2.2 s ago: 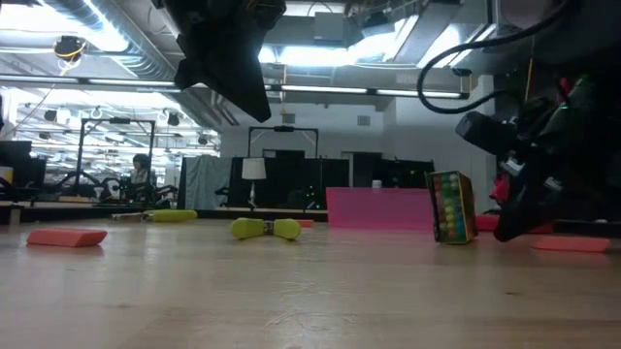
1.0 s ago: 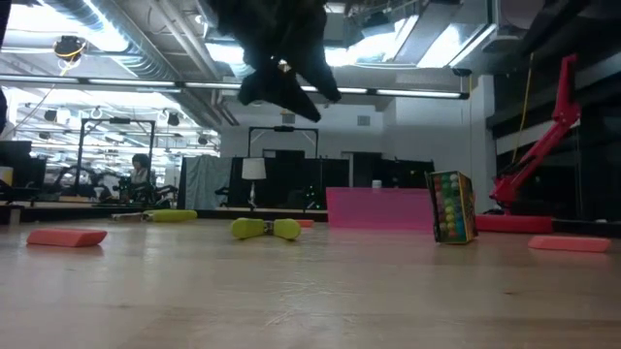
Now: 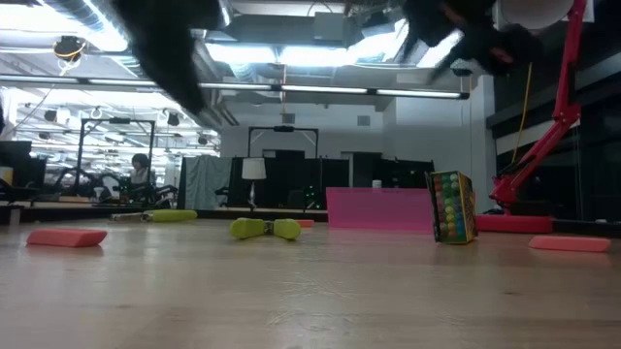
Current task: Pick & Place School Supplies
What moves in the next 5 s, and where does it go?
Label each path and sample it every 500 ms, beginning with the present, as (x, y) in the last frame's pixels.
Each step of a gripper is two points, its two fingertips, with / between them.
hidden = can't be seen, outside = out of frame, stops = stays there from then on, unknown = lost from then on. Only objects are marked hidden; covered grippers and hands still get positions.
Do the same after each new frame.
yellow crayon box: (452, 207) (452, 207) (452, 207) (452, 207) (452, 207) (452, 207) (452, 207) (452, 207) (451, 207) (447, 207) (434, 198)
robot's left gripper: (195, 113)/(200, 110) (157, 58)/(145, 33) (199, 47)/(203, 25) (209, 66)/(218, 49) (209, 68)/(218, 50) (209, 67)/(218, 51) (209, 67)/(218, 51) (209, 67)/(218, 52) (206, 71)/(215, 57) (202, 75)/(210, 63) (199, 78)/(207, 67)
robot's right gripper: (401, 50)/(426, 69) outside (453, 60)/(420, 61) (491, 122)/(457, 124) (454, 135)/(423, 133) (465, 145)/(433, 145) (464, 148)/(418, 147) (479, 166)/(424, 166) (475, 189)/(426, 190) (464, 188)/(439, 190) (448, 183)/(438, 184)

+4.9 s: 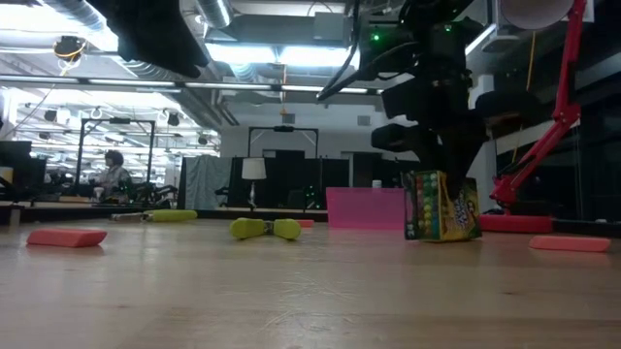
yellow crayon box: (442, 207) (385, 152) (369, 133) (390, 150) (404, 177) (411, 207) stops
robot's left gripper: (199, 77)/(208, 66) (198, 78)/(206, 68) (198, 79)/(207, 67) (198, 79)/(207, 67) (195, 80)/(202, 67) (191, 78)/(196, 63) (188, 80)/(193, 69) (194, 47)/(181, 15) outside outside outside
robot's right gripper: (454, 188)/(443, 189) (377, 126)/(372, 126) (377, 124)/(376, 124) (395, 140)/(399, 142) (416, 166)/(423, 167) (402, 156)/(424, 164) (442, 49)/(458, 69) outside outside outside outside

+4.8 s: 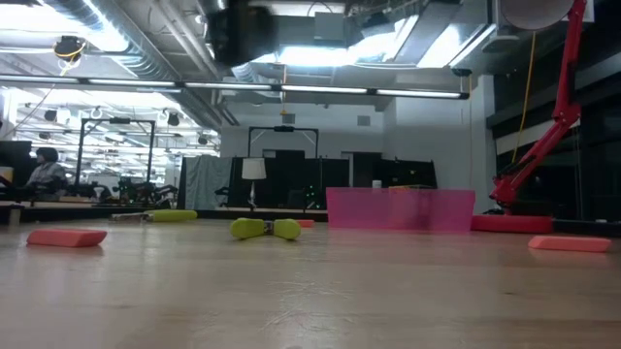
robot's left gripper: outside outside outside outside outside (612, 194)/(612, 193) (435, 121)/(435, 121) (275, 3)/(275, 3) outside outside outside

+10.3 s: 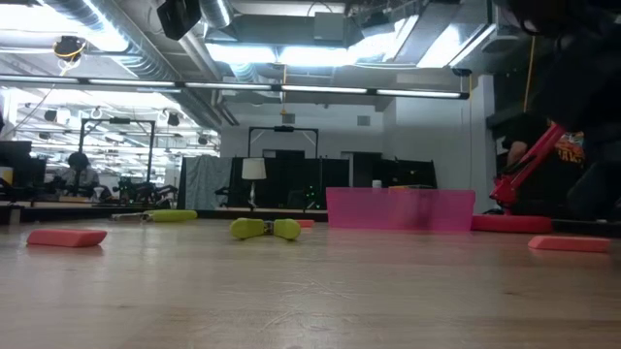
robot's left gripper: outside outside outside outside outside outside outside outside (219, 7)/(219, 7) (205, 31)/(205, 31) (199, 36)/(199, 36)
robot's right gripper: outside outside outside outside outside outside outside (566, 227)/(566, 227) (462, 15)/(462, 15) outside outside

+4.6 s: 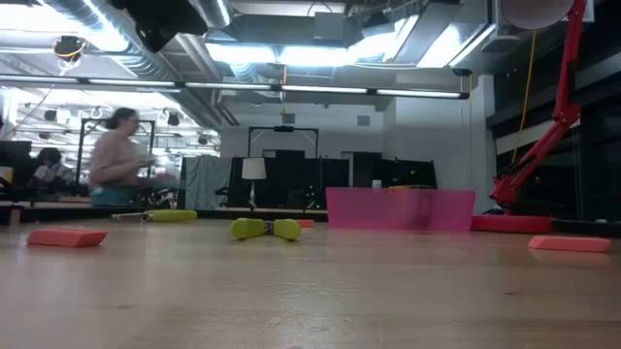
green and blue carton: hidden hidden hidden hidden hidden hidden hidden (594, 155) (468, 149) (376, 143) (365, 150)
robot's left gripper: (205, 31)/(205, 31) (198, 37)/(198, 37) (193, 33)/(193, 33) (193, 33)/(193, 33) (193, 34)/(193, 34) (193, 34)/(192, 34) (192, 33)/(192, 33) (192, 33)/(192, 33) (197, 36)/(197, 36) (200, 38)/(200, 37) (203, 39)/(203, 39)
robot's right gripper: outside outside outside outside outside outside outside outside (430, 84)/(430, 85) (369, 88)/(369, 88) (372, 124)/(372, 124)

